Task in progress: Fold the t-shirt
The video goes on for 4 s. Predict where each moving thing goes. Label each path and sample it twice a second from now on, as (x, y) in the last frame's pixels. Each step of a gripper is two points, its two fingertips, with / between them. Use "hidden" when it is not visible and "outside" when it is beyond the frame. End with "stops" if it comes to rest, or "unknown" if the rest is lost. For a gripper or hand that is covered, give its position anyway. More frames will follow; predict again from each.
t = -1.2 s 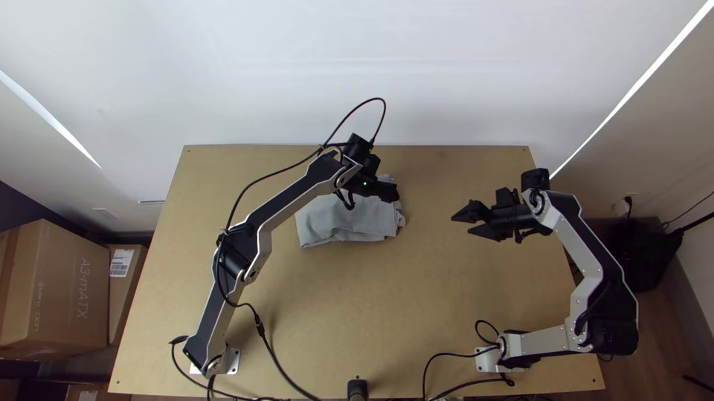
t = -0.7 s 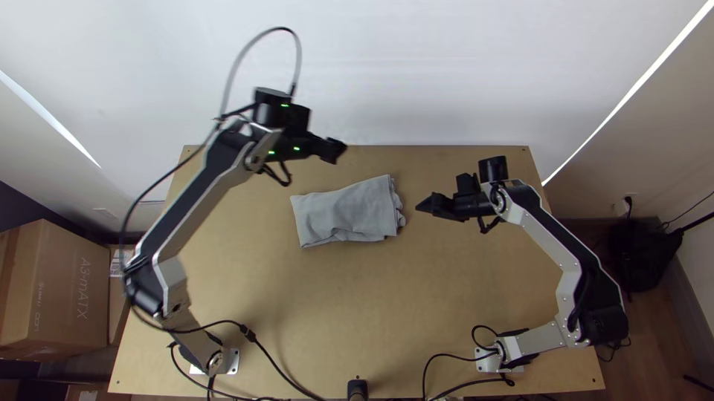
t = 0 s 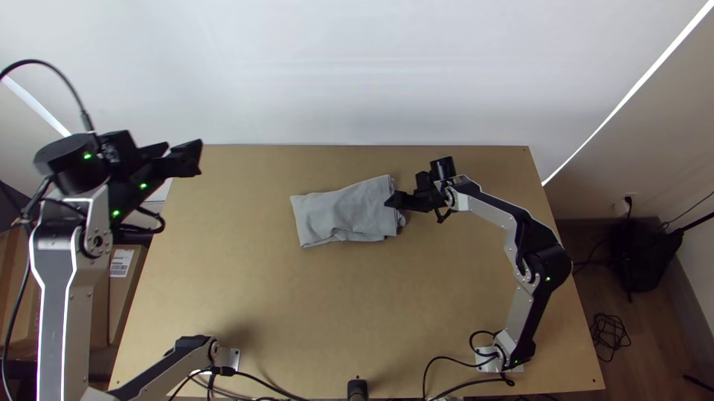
folded gray t-shirt: (350, 213) (351, 212) (427, 183) (482, 179) stops
robot's left gripper: (172, 144)/(210, 142) (148, 163)/(186, 156) (156, 171)/(192, 163) (159, 167)/(194, 161) (143, 162)/(181, 157) (143, 195)/(183, 194) (172, 226)/(207, 227) (197, 242)/(228, 242) (199, 245)/(227, 242)
robot's right gripper: (382, 203)/(401, 206) (374, 199)/(393, 203) (455, 175)/(471, 190) (525, 178)/(539, 200) (543, 136)/(569, 156) (649, 164)/(694, 184) (609, 238)/(660, 248) (503, 232)/(533, 236) (508, 239)/(540, 247)

